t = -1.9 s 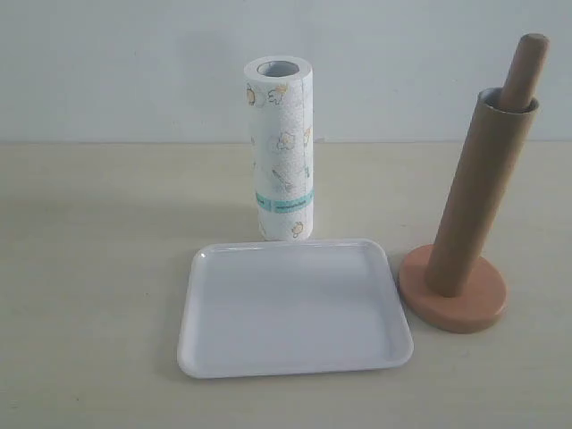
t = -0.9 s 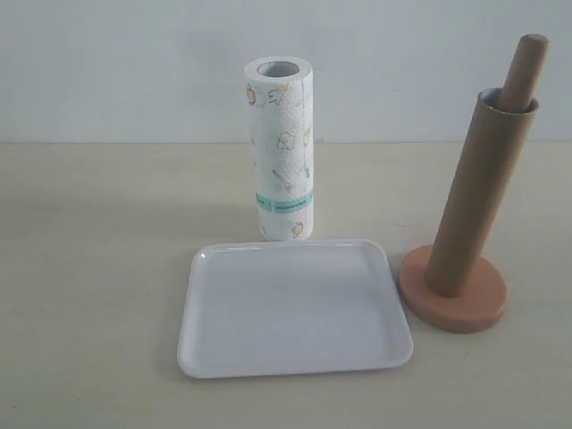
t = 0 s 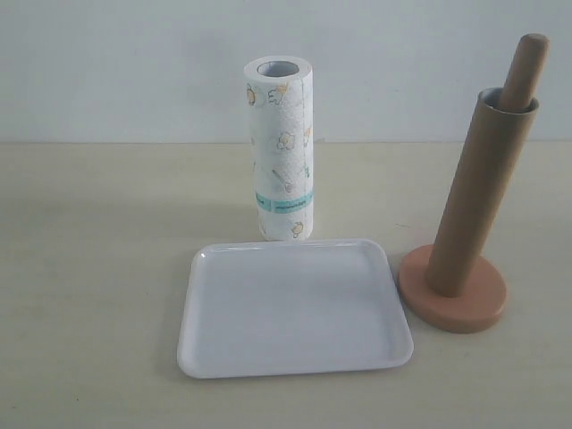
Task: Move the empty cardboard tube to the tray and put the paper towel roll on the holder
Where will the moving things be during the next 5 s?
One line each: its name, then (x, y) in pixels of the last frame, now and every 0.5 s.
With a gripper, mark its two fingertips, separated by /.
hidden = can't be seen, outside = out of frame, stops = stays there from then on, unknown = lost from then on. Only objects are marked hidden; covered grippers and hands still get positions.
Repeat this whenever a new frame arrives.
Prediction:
brown cardboard tube: (480, 192) (480, 192) (480, 192) (480, 192) (481, 190) (487, 175) (501, 138) (517, 91) (530, 33) (535, 15) hidden
robot's right gripper: outside outside (476, 202)/(508, 195) (463, 171)/(521, 162) (446, 195)/(498, 188) (443, 175)/(483, 171) (448, 137)/(489, 131) (490, 45)/(543, 32) outside outside outside

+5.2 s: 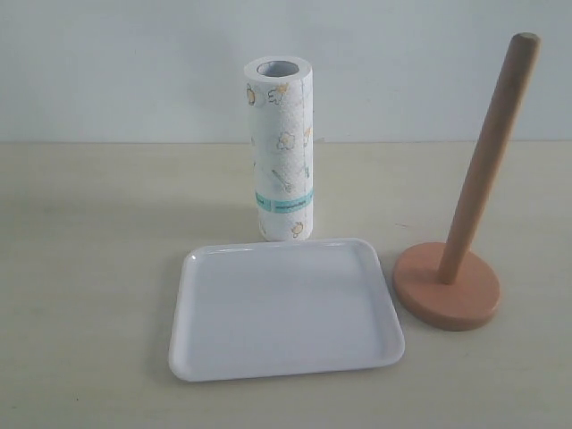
brown cardboard tube: hidden (439, 33) (331, 89) (284, 93) (286, 151) (281, 226) (295, 248) (266, 272) (279, 274) (288, 280) (286, 287)
robot's right gripper: outside outside (252, 52)/(287, 32) (239, 46)/(284, 15) (236, 142)/(243, 81) (262, 262)/(255, 203) (273, 285)/(267, 240) (241, 303)/(245, 262) (255, 305)/(258, 264) (263, 311)/(267, 270) (266, 315)/(271, 268)

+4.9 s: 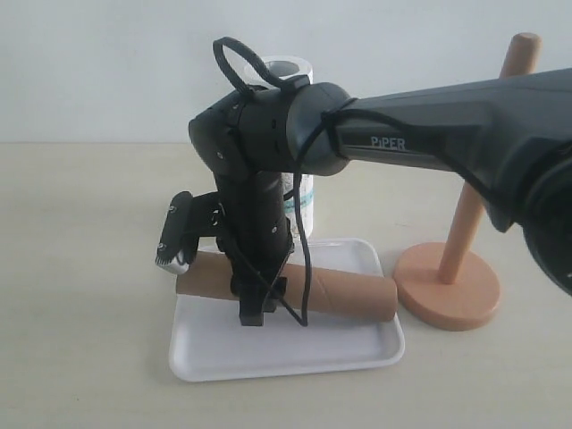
brown cardboard tube: (287, 286) (283, 290) (279, 294) stops
robot's left gripper: outside outside outside outside outside outside outside (70, 92)/(83, 97) (85, 60)/(144, 92) (166, 93)/(215, 140) (227, 108)/(266, 152)
robot's right gripper: (264, 311)/(269, 269) (278, 318)/(283, 259) (244, 201)/(248, 192) (262, 3)/(262, 3) outside outside outside outside outside outside outside

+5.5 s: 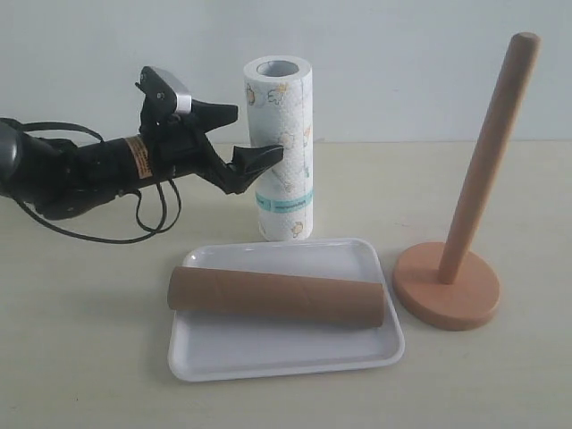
printed paper towel roll: (282, 148) (282, 148) (282, 148) (282, 148) (282, 148) (282, 148) (282, 148) (281, 140) (278, 98) (288, 82) (326, 55)
robot's left gripper: (241, 114)/(283, 151) (267, 109)/(307, 145) (276, 117)/(315, 147) (278, 113)/(317, 142) (284, 104)/(326, 130) (281, 103)/(324, 127) (286, 106)/(318, 123) (286, 105)/(318, 123) (283, 49)/(318, 66) (305, 18)/(337, 38) outside

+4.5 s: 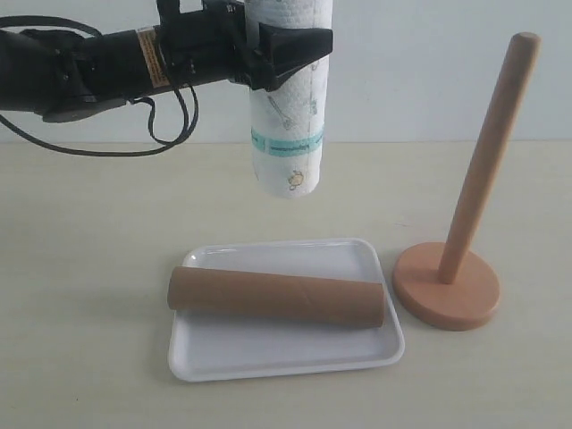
printed paper towel roll: (288, 82) (326, 55) (388, 21) (429, 10) (472, 5) (505, 5) (504, 10) (503, 15) (508, 25) (514, 34) (514, 55)
robot's left gripper: (305, 18)/(337, 38) outside outside outside outside outside outside outside outside outside outside

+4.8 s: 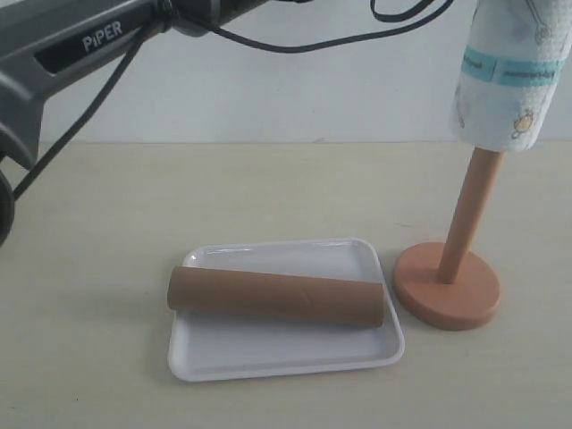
printed paper towel roll: (517, 40) (511, 77) (504, 115) (492, 148) (472, 164) (475, 168) (472, 170) (470, 173) stops
wooden paper towel holder: (468, 213) (469, 195) (469, 181) (465, 185) (459, 190) (460, 195) stops
robot's left gripper: outside (539, 4)/outside (537, 48)/outside (512, 104)/(557, 129) (494, 113)/(529, 143) (499, 117)/(532, 143) (505, 111)/(545, 147) (496, 89)/(529, 136) (509, 5)/(553, 51) outside outside

